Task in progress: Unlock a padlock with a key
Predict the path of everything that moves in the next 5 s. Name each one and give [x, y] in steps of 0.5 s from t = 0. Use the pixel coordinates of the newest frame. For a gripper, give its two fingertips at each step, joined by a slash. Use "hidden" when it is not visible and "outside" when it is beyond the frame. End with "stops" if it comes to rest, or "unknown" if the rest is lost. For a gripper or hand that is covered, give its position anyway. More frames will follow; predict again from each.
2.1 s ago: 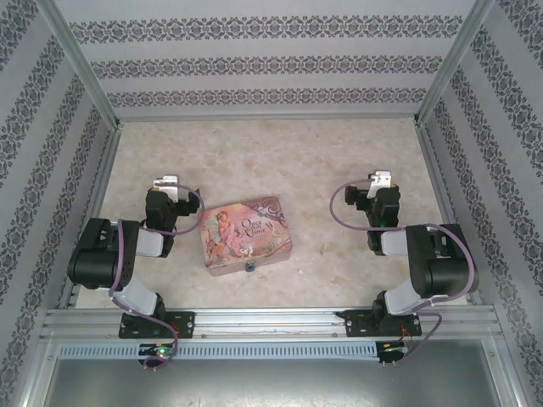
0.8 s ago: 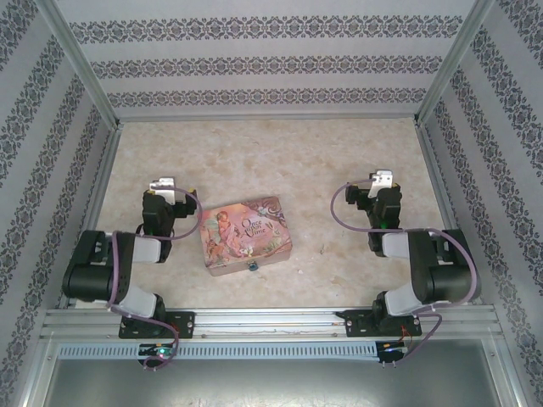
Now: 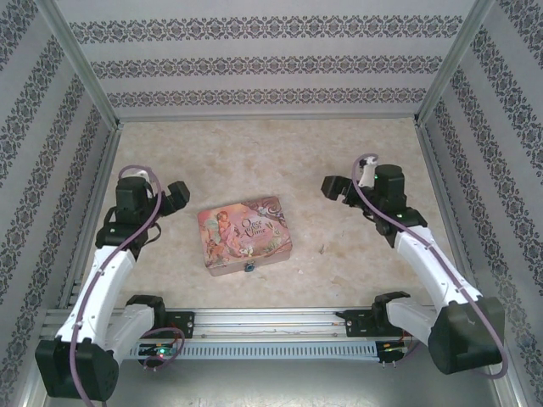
pink illustrated box: [245, 236] [245, 236] [245, 236] [249, 223] [253, 211] [258, 191] [263, 185] stops
small blue padlock: [249, 267] [253, 266] [250, 267] [249, 254] [248, 240] [251, 218] [253, 210] stops
robot's left gripper: [155, 198]/[182, 186] [176, 232]/[198, 217] [199, 246]/[216, 231] [210, 240]/[224, 227] [216, 207]/[231, 194] [225, 181]/[239, 170] [229, 173]/[244, 163] [210, 171]/[228, 162] [196, 212]/[215, 202] [196, 216]/[215, 205] [197, 217]/[215, 205]
robot's right gripper: [325, 180]/[349, 185] [280, 220]/[302, 223] [267, 224]/[289, 226] [268, 221]/[287, 224] [272, 213]/[291, 217] [277, 194]/[295, 200] [279, 186]/[299, 194] [308, 194]/[330, 199] [315, 245]/[329, 246] [316, 248]/[325, 248] [319, 250]/[325, 250]

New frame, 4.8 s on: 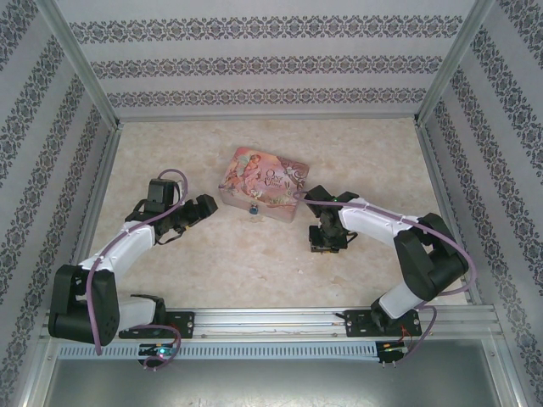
small metal key: [322, 249] [322, 251] hidden hidden [291, 203] [288, 199] [287, 196] [284, 192] [280, 188] [277, 185] [276, 184]
robot's left gripper: [196, 217]/[215, 205] [197, 217]/[215, 205] [196, 216]/[215, 204] [206, 197]/[221, 187] [254, 187]/[265, 183] [280, 194]/[288, 192] [284, 192]/[286, 192] [284, 190]/[284, 190] [277, 178]/[277, 178] stops
robot's right gripper: [318, 249]/[325, 249] [321, 252]/[325, 252] [323, 251]/[323, 251] [316, 227]/[316, 227] [294, 204]/[294, 204] [286, 203]/[286, 203] [286, 202]/[286, 202] [289, 199]/[298, 195] [285, 187]/[292, 183] [275, 189]/[279, 188] [276, 188]/[277, 187]

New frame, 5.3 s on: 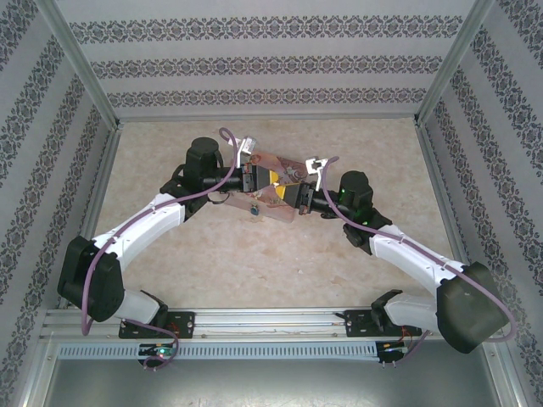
robot's left gripper: [277, 176]/[277, 176] [254, 168]/[262, 167] [222, 198]/[240, 197] [224, 209]/[242, 208] [233, 208]/[249, 209] [239, 209]/[252, 211] [244, 210]/[256, 212] [249, 209]/[260, 212] [252, 209]/[262, 212] [252, 208]/[261, 211] [253, 207]/[259, 209]

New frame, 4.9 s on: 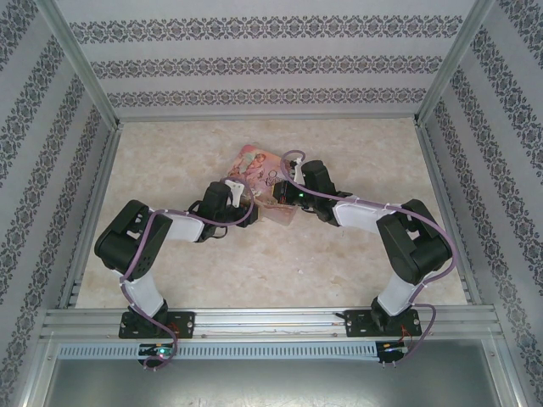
pink illustrated box: [266, 185] [268, 186] [274, 187] [276, 185] [278, 184] [280, 183] [281, 182] [281, 182] [281, 182] [279, 180] [276, 178]
small blue padlock: [254, 209] [254, 208] [258, 206] [262, 206] [265, 206] [269, 205] [270, 206] [270, 206] [270, 206] [268, 205] [266, 203]
small metal key: hidden hidden [278, 198] [277, 203] [276, 210] [275, 216] [274, 212] [273, 210] [273, 210] [271, 208] [269, 206]
robot's left gripper: [253, 208]/[259, 209] [253, 208]/[259, 209] [255, 208]/[260, 208] [260, 205]/[265, 204] [265, 203]/[270, 201] stops
robot's right gripper: [272, 189]/[272, 189] [272, 192]/[272, 192] [282, 196]/[282, 196] [280, 224]/[280, 224] [275, 224]/[275, 224] [275, 220]/[275, 220] [277, 212]/[277, 212] [277, 212]/[277, 212] [276, 211]/[276, 211] [273, 209]/[273, 209] [269, 206]/[269, 206]

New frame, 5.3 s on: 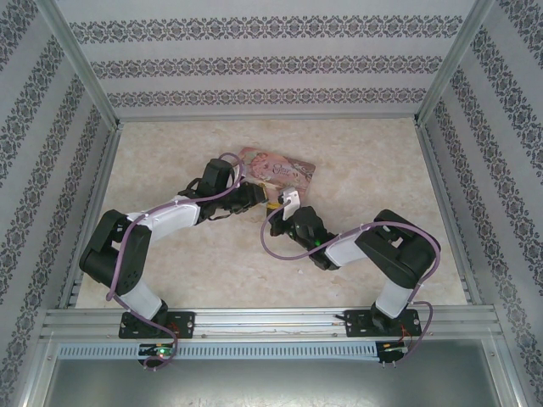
small metal key: [267, 204] [268, 208] [270, 211] stops
robot's left gripper: [264, 199]/[268, 197] [264, 206]/[269, 203] [264, 210]/[271, 206] [250, 212]/[259, 205] [241, 210]/[247, 203] [244, 212]/[250, 204] [252, 210]/[257, 202] [257, 210]/[262, 202] [260, 210]/[264, 203] stops
robot's right gripper: [268, 204]/[268, 204] [268, 211]/[268, 211] [269, 214]/[269, 214] [270, 217]/[270, 217] [267, 218]/[267, 218] [268, 217]/[268, 217] stops

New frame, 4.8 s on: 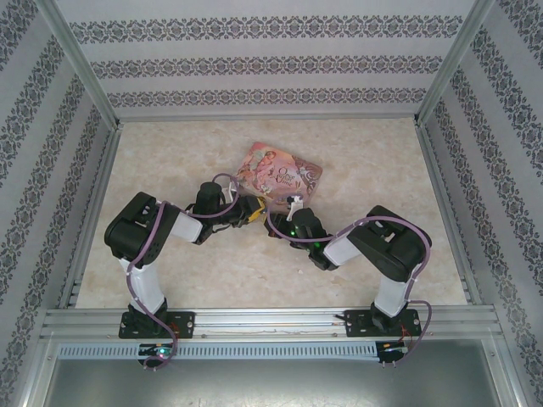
robot's right gripper: [265, 215]/[265, 215] [266, 214]/[269, 214] [271, 205]/[280, 204] [269, 218]/[280, 206] [265, 228]/[269, 212] [264, 226]/[266, 216] [266, 222]/[267, 215] [265, 218]/[265, 215] [266, 214]/[266, 214] stops

